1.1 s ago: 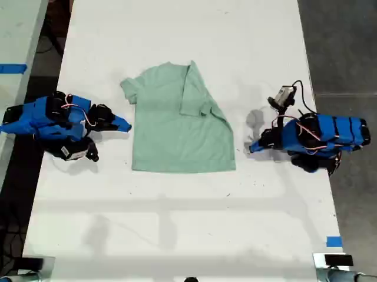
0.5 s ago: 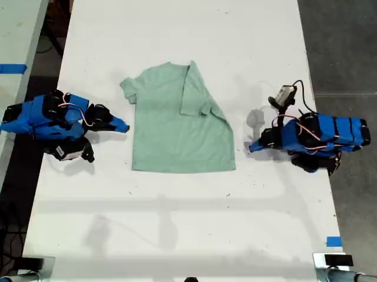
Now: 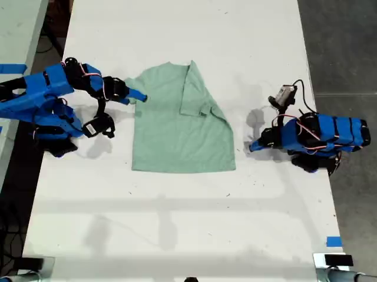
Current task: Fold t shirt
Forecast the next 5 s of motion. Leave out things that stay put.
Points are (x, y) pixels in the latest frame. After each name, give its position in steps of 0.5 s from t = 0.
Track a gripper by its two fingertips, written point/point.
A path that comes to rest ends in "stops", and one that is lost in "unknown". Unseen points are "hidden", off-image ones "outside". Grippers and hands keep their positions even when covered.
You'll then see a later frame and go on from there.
robot's left gripper: (134, 100)/(144, 99) (134, 93)/(144, 93) (137, 87)/(147, 87) (134, 84)/(145, 84) (132, 86)/(133, 86) (171, 90)/(172, 90) (160, 73)/(161, 73) (136, 113)/(136, 113) (134, 123)/(134, 123) stops

